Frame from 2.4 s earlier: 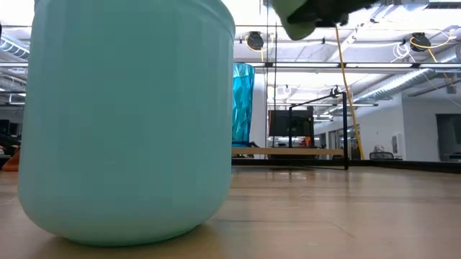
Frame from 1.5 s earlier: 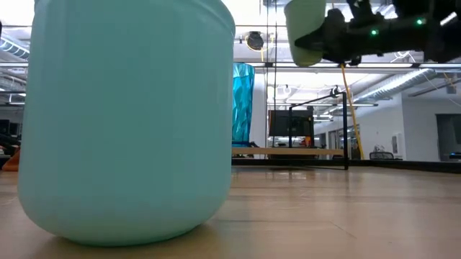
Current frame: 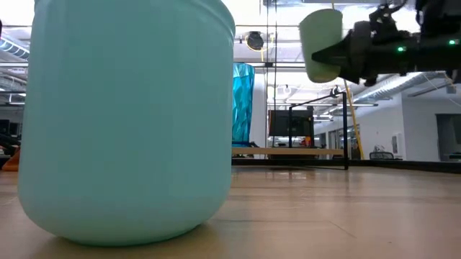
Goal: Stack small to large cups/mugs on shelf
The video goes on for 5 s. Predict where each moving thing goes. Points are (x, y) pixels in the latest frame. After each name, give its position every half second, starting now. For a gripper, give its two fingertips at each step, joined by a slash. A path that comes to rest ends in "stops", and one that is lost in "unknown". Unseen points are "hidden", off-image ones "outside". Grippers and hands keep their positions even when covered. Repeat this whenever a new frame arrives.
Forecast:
light green plastic cup: (322, 45) (301, 58) (290, 76) (291, 80) (292, 67) (311, 48) (341, 26) (372, 4) (362, 0) (349, 0) hidden
robot's left gripper: outside outside outside outside outside outside outside outside (76, 3)/outside stops
robot's right gripper: (312, 58)/(320, 69) (293, 73)/(306, 80) (281, 91)/(295, 96) (282, 98)/(297, 103) (281, 91)/(296, 97) (316, 52)/(330, 59) (353, 41)/(364, 50) (372, 7)/(369, 26) outside outside/(346, 3) outside

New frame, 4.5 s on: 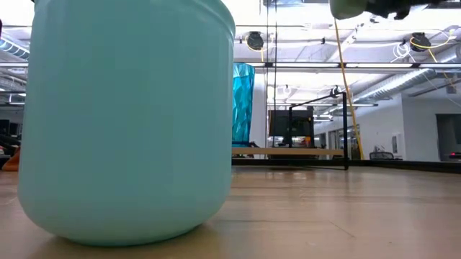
light green plastic cup: (349, 0) hidden hidden (333, 1) (323, 7) (304, 19) (298, 39) (292, 65) (285, 86) (278, 98) (277, 103)
robot's left gripper: (78, 4)/outside (77, 4)/outside (78, 4)/outside (77, 15)/outside (76, 25)/(72, 9) stops
robot's right gripper: outside/(346, 3) outside outside (323, 10)/(341, 12) (308, 17)/(327, 20) (292, 29)/(309, 35) (285, 56)/(303, 62) (279, 82)/(297, 87) (278, 106)/(298, 110) (267, 113)/(286, 115) (267, 119)/(286, 121)

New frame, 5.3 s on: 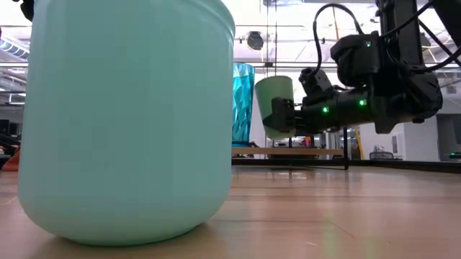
light green plastic cup: (277, 106) (275, 106) (274, 105) (273, 106) (272, 106) (269, 116) (266, 126) (265, 129) (266, 123) (267, 110) (270, 74)
robot's right gripper: (267, 123)/(286, 125) (264, 121)/(283, 123) (264, 121)/(283, 124) (263, 121)/(282, 124) (261, 121)/(281, 124) (260, 123)/(282, 126) (260, 123)/(282, 126) (259, 128)/(280, 131) (261, 128)/(279, 131) (266, 111)/(286, 111) (272, 86)/(292, 84)

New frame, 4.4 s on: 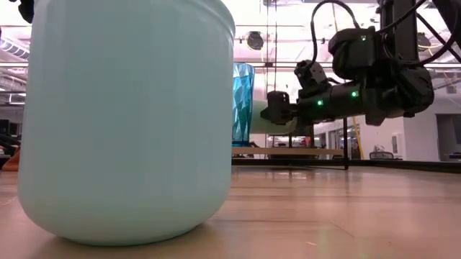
light green plastic cup: (267, 117) (269, 81) (272, 45) (273, 14) (271, 8) hidden hidden hidden hidden hidden hidden
robot's left gripper: (73, 27)/(69, 10) (73, 27)/(69, 10) (88, 7)/outside outside outside outside outside outside outside outside outside
robot's right gripper: (265, 115)/(284, 116) (269, 91)/(289, 90) (279, 42)/(297, 45) outside/(288, 14) outside/(287, 9) outside/(287, 8) outside outside outside outside outside

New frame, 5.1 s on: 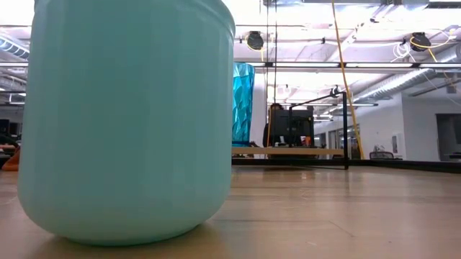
light green plastic cup: hidden hidden hidden (245, 0) (256, 21) (270, 47) (283, 73) (272, 89) (260, 99) (254, 105) (246, 114)
robot's left gripper: outside outside outside outside outside (280, 10)/(280, 10) (286, 53)/(286, 53) (269, 60)/(269, 60) (254, 76)/(254, 76) (248, 85)/(248, 85) (244, 89)/(244, 89)

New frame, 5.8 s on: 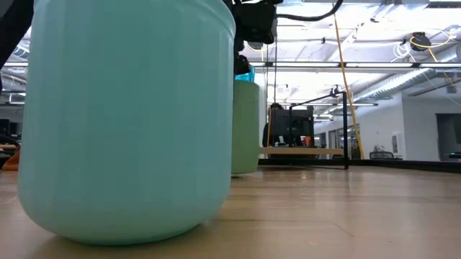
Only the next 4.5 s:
robot's left gripper: (229, 101)/(229, 101) (229, 101)/(229, 101) (230, 101)/(228, 99) (235, 104)/(228, 98) (238, 72)/(231, 62) (226, 4)/outside outside outside (85, 10)/outside (84, 12)/outside
robot's right gripper: outside outside outside outside outside outside outside outside outside (256, 25)/(261, 48)

